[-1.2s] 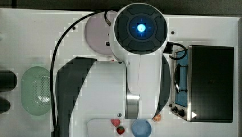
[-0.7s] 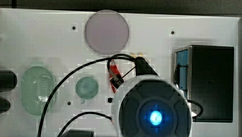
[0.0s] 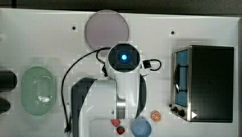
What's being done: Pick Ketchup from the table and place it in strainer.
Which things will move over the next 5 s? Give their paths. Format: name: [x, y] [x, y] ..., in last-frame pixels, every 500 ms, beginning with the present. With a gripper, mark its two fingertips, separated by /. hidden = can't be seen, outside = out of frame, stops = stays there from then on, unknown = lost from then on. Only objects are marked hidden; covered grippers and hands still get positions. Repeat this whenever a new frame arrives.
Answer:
red ketchup bottle: hidden [117, 81] [117, 81] [116, 81] [114, 81] hidden [88, 64] [72, 72] [51, 83] [35, 91] [39, 92]
gripper: [129, 84]/[111, 74] [128, 85]/[111, 82] [129, 73]/[112, 75] [125, 83]/[110, 85] [123, 84]/[112, 85] [125, 82]/[113, 84] [108, 66]/[93, 69] [55, 80]/[39, 81] [36, 94]/[21, 96] [42, 96]/[27, 97] [44, 91]/[26, 91]

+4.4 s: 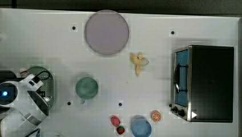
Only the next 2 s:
red ketchup bottle: [34, 91] [38, 92] [43, 93] stops
gripper: [39, 95]/[25, 96] [45, 93]/[26, 93] [50, 86]/[29, 83] [79, 76]/[58, 64] [141, 76]/[126, 56]

